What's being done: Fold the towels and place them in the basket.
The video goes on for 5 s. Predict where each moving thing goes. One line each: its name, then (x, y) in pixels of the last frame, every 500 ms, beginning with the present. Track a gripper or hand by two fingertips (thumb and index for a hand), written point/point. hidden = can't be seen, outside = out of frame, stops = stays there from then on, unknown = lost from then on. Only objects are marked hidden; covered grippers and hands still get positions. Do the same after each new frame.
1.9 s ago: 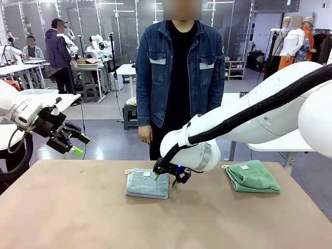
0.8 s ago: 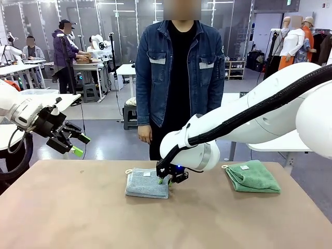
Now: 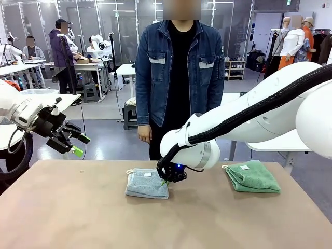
light blue towel: (148, 183) (148, 183) (153, 179) (199, 157) (223, 148) (231, 147) (231, 149) (233, 153) (233, 156) (238, 159) (247, 162)
robot's right gripper: (164, 184)/(163, 184) (164, 184)/(163, 184) (170, 171)/(169, 171) (198, 141)/(197, 141) (225, 130)/(224, 130) (234, 132)/(233, 132) (234, 132)/(233, 132) (236, 136)/(235, 136) (236, 141)/(235, 141) (243, 143)/(243, 143) (258, 147)/(257, 147)

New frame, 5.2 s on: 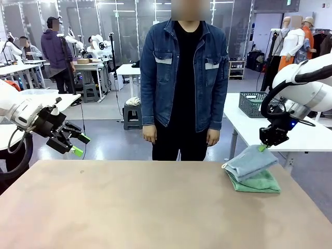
light blue towel: (251, 163) (251, 168) (253, 170) (253, 170) (253, 170) (253, 170) (253, 170) (253, 170) (253, 170) (248, 156) (244, 130)
green towel: (253, 177) (253, 177) (253, 177) (253, 177) (253, 177) (253, 177) (253, 177) (253, 177) (253, 177) (250, 163) (248, 137)
hand on the left: (156, 140)/(155, 144) (162, 140)/(160, 145) (168, 140)/(166, 144) (172, 141)/(171, 145) (169, 144)/(167, 149) (165, 147)/(164, 152) (158, 152)/(157, 157) (154, 157)/(153, 160) (148, 153)/(147, 157) (150, 149)/(148, 154) (165, 149)/(162, 154)
hand on the right: (207, 143)/(208, 146) (212, 143)/(213, 146) (216, 143)/(217, 147) (220, 144)/(220, 148) (218, 145)/(219, 148) (217, 145)/(218, 149) (210, 148)/(211, 151) (209, 149)/(210, 153) (239, 155)/(248, 162) (253, 152)/(266, 154) (243, 122)/(250, 120)
robot's right gripper: (261, 151)/(260, 150) (264, 163)/(263, 162) (269, 168)/(263, 166) (275, 163)/(263, 159) (283, 116)/(265, 113) (300, 73)/(277, 72) (304, 86)/(280, 84) stops

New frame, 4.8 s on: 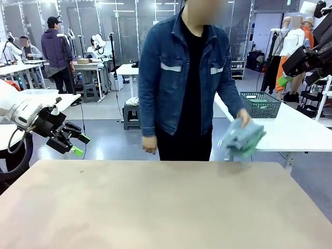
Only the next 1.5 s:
light blue towel: (241, 135) (249, 122) (256, 109) (260, 101)
green towel: (245, 142) (251, 129) (257, 115) (260, 107)
hand on the left: (156, 150)/(154, 155) (179, 148)/(174, 152) (202, 146)/(195, 150) (216, 145)/(207, 149)
hand on the right: (242, 128)/(250, 125) (245, 114)/(252, 112) (247, 100)/(254, 99) (249, 92)/(256, 91)

